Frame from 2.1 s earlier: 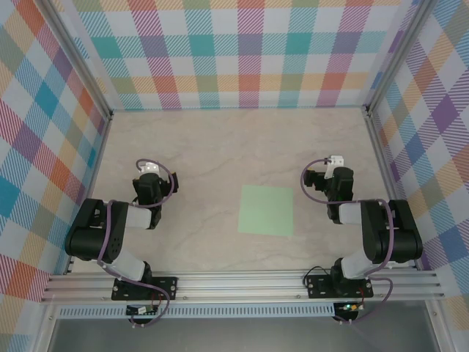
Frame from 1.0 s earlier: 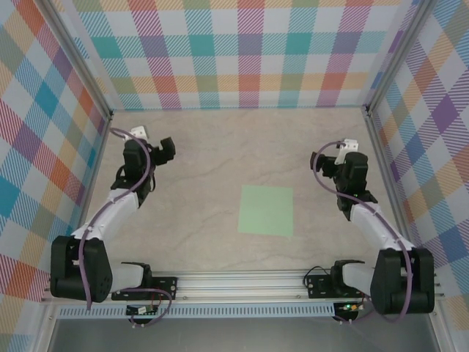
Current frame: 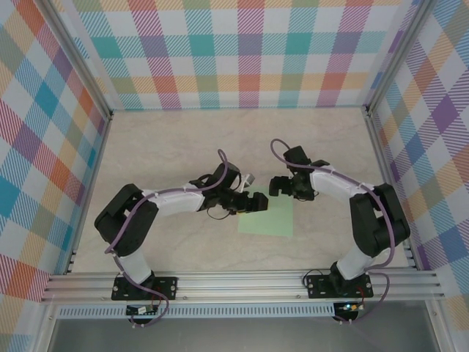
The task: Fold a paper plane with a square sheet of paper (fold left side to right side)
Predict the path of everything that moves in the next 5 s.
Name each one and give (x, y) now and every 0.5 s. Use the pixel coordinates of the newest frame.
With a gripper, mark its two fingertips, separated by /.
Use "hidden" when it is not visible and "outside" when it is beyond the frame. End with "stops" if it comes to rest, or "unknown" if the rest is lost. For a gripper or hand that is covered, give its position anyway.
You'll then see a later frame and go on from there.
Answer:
light green paper sheet: (266, 210) (266, 210) (265, 210) (263, 210) (262, 209) (268, 188) (266, 165) (262, 169) (262, 178) (251, 198) (245, 191)
robot's left gripper: (251, 211)/(268, 209) (248, 218)/(266, 215) (248, 218)/(266, 215) (248, 218)/(266, 215) (241, 200)/(259, 197) (207, 180)/(222, 172) (223, 156)/(230, 158) (238, 166)/(242, 170) (240, 179)/(240, 179) (233, 197)/(233, 197) (229, 190)/(229, 190)
robot's right gripper: (275, 192)/(299, 195) (271, 201)/(295, 201) (267, 203)/(289, 203) (264, 206)/(279, 206) (267, 204)/(273, 205) (278, 184)/(281, 185) (280, 159)/(281, 158) (275, 165)/(276, 164) (274, 165)/(285, 166) (277, 183)/(289, 190) (260, 184)/(263, 187)

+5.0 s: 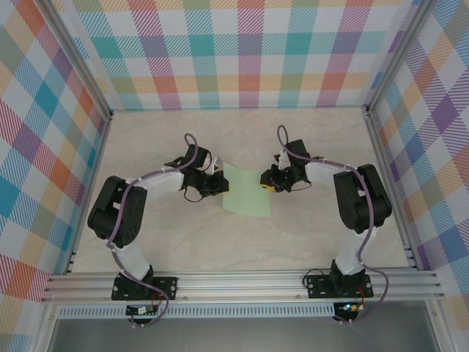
light green paper sheet: (245, 191) (250, 191) (254, 191) stops
robot's left gripper: (229, 190)/(229, 190) (230, 187)/(231, 187) (245, 188)/(254, 184) (247, 189)/(255, 186) (248, 189)/(253, 187) (244, 189)/(253, 186) (238, 192)/(251, 189) (242, 193)/(253, 190) stops
robot's right gripper: (260, 184)/(263, 186) (260, 188)/(263, 189) (260, 188)/(263, 189) (264, 177)/(270, 180) (253, 177)/(258, 181) (259, 183)/(259, 183) (265, 185)/(266, 186) (265, 186)/(267, 187) (269, 182)/(279, 185) (277, 191)/(283, 192) (277, 192)/(283, 194)

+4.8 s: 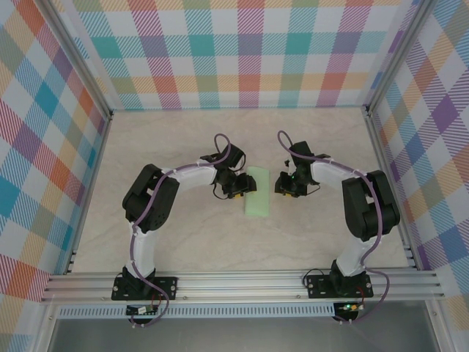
robot's left gripper: (243, 195)/(254, 192) (243, 195)/(254, 192) (243, 195)/(253, 192) (243, 195)/(253, 192) (243, 195)/(253, 192) (242, 194)/(254, 190) (242, 182)/(254, 179) (256, 189)/(262, 187) (248, 195)/(254, 193) (243, 194)/(248, 192) (250, 189)/(255, 187)
robot's right gripper: (277, 192)/(283, 194) (277, 192)/(283, 194) (271, 189)/(272, 190) (269, 189)/(270, 189) (268, 195)/(268, 195) stops

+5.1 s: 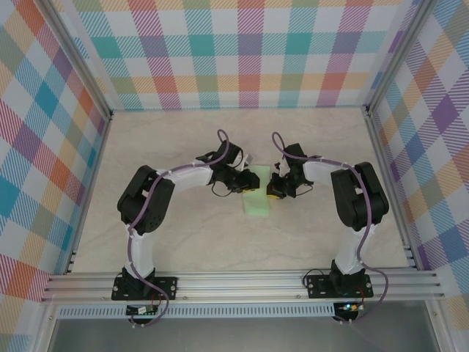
robot's left gripper: (254, 189)/(259, 188) (254, 196)/(259, 195) (255, 196)/(259, 195) (255, 196)/(259, 195) (255, 197)/(259, 196) (249, 206)/(253, 205) (246, 215)/(250, 214) (251, 202)/(255, 202) (257, 197)/(260, 196) stops
robot's right gripper: (267, 196)/(267, 196) (267, 196)/(267, 196) (268, 181)/(268, 181) (258, 178)/(258, 178) (260, 179)/(260, 179) (260, 180)/(260, 180) (260, 180)/(260, 180) (259, 180)/(259, 180) (259, 180)/(259, 180) (263, 170)/(268, 171) (263, 212)/(263, 212)

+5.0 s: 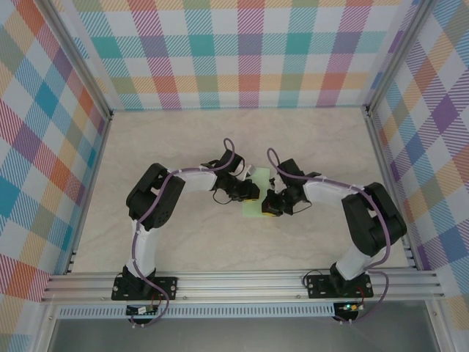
robot's left gripper: (256, 199)/(259, 198) (256, 199)/(259, 198) (253, 186)/(257, 185) (249, 186)/(252, 185) (250, 178)/(253, 177) (244, 162)/(248, 161) (228, 167)/(233, 165) (247, 194)/(252, 193) (244, 200)/(249, 199) stops
robot's right gripper: (263, 212)/(263, 212) (260, 212)/(260, 212) (260, 213)/(260, 213) (260, 213)/(260, 213) (259, 213)/(259, 213) (259, 213)/(259, 213) (257, 196)/(265, 198) (264, 193)/(271, 195) (267, 190)/(277, 194) (264, 187)/(273, 192) (260, 176)/(269, 181)

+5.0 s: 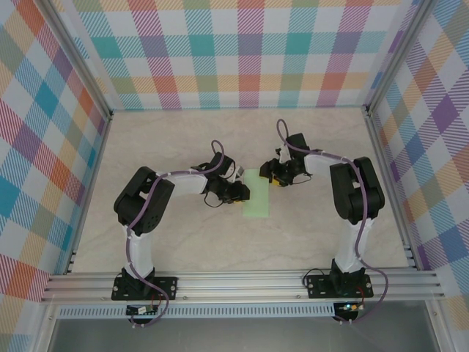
robot's left gripper: (245, 200)/(249, 199) (245, 200)/(249, 199) (238, 191)/(250, 191) (249, 209)/(263, 219) (255, 205)/(268, 217) (260, 209)/(260, 209) (261, 211)/(261, 211) (256, 205)/(256, 205) (253, 202)/(253, 202) (249, 199)/(249, 199) (245, 196)/(245, 196)
robot's right gripper: (260, 176)/(268, 181) (260, 180)/(266, 183) (262, 183)/(264, 185) (262, 180)/(263, 180) (262, 180)/(263, 181) (261, 180)/(265, 182) (275, 163)/(285, 168) (280, 204)/(280, 204) (265, 213)/(265, 214) stops

